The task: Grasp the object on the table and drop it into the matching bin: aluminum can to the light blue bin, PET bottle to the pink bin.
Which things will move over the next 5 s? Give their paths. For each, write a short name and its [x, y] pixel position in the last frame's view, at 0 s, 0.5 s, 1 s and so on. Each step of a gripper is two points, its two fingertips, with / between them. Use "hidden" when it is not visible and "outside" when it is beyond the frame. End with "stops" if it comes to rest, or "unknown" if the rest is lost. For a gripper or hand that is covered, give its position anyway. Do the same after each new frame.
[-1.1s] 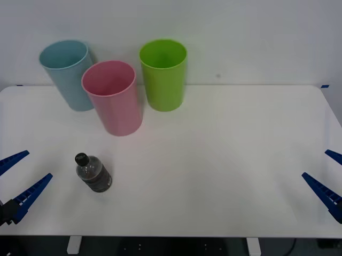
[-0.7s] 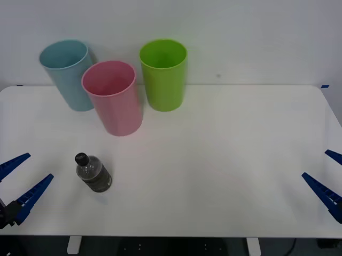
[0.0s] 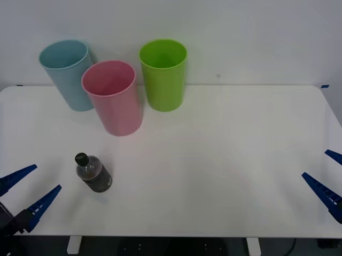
plastic bottle with black cap: [94, 173] [94, 173] [94, 173] [94, 173] [94, 173] [94, 173] [91, 172] [84, 168] [69, 153] [46, 121] [44, 87]
left gripper: [36, 166]/[60, 186] [52, 173]/[77, 195] [67, 171]/[90, 193] [79, 165]/[101, 188] [88, 158]/[112, 180] [90, 156]/[114, 176] [89, 159]/[108, 174] [84, 157]/[99, 168] [71, 142]/[85, 153] [51, 109]/[65, 118] [50, 77]/[64, 85]

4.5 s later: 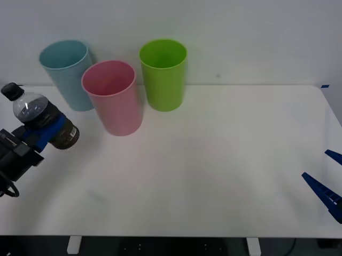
plastic bottle with black cap: [44, 118] [44, 84] [49, 53] [80, 43] [96, 48] [109, 83] [114, 105] [113, 106] [118, 105] [114, 107] [114, 106]
left gripper: [50, 107]/[64, 116] [50, 75]/[64, 83] [55, 46]/[68, 53] [84, 38]/[96, 44] [97, 37]/[111, 43] [92, 35]/[114, 43] [80, 40]/[105, 47] [55, 55]/[79, 64] [25, 83]/[47, 97] [0, 117]/[22, 135] [0, 139]/[16, 159]

